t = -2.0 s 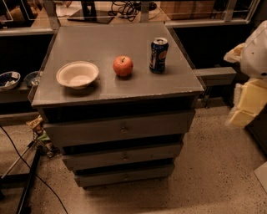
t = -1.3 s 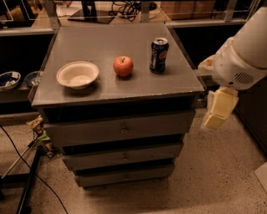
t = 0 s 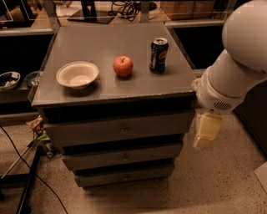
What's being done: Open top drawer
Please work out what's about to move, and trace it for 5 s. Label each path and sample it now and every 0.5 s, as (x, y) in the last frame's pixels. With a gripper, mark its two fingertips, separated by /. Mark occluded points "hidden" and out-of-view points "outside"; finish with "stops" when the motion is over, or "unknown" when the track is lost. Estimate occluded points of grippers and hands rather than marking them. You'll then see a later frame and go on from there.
robot gripper: (193, 84)/(198, 147) (185, 89)/(190, 150) (177, 91)/(184, 150) (177, 93)/(183, 150) (185, 97)/(189, 153) (183, 99)/(184, 154) (179, 98)/(180, 153) (176, 99)/(176, 153) (172, 102)/(173, 155) (170, 105)/(170, 157) (169, 106)/(167, 155)

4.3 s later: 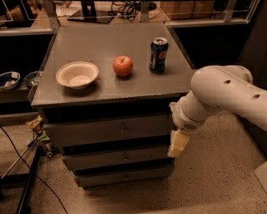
robot gripper: (170, 104)/(171, 156) (170, 106)/(169, 156) (167, 106)/(164, 154) (165, 105)/(160, 151) (160, 105)/(156, 150) (158, 107)/(154, 150) (157, 109)/(154, 152) (158, 111)/(156, 156) (165, 114)/(162, 160) (173, 116)/(168, 164) (176, 116)/(171, 166)

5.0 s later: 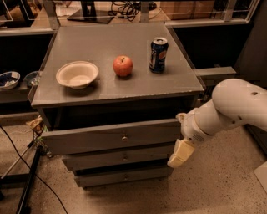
robot gripper: (176, 116)/(171, 166) (168, 111)/(163, 159) (162, 110)/(159, 155) (160, 112)/(158, 158) (159, 117)/(159, 163) (160, 119)/(162, 167) (166, 119)/(166, 170) (160, 114)/(161, 162) (157, 112)/(158, 158) (155, 115)/(155, 157) (156, 117)/(153, 154)

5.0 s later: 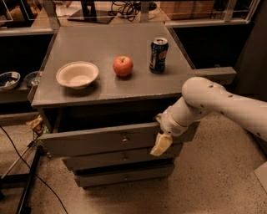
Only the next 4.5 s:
gray wooden drawer: (121, 131) (121, 133) (121, 135) (122, 137) (122, 138) (122, 139) (122, 140) (122, 141) (123, 144) (123, 147)
robot gripper: (156, 117)/(153, 154) (153, 122)/(152, 142) (152, 128)/(152, 142) (152, 133)/(153, 146) (152, 134)/(153, 148) (153, 136)/(154, 150) (154, 138)/(155, 151) (157, 141)/(158, 152) (160, 146)/(160, 156) (162, 151)/(163, 161)

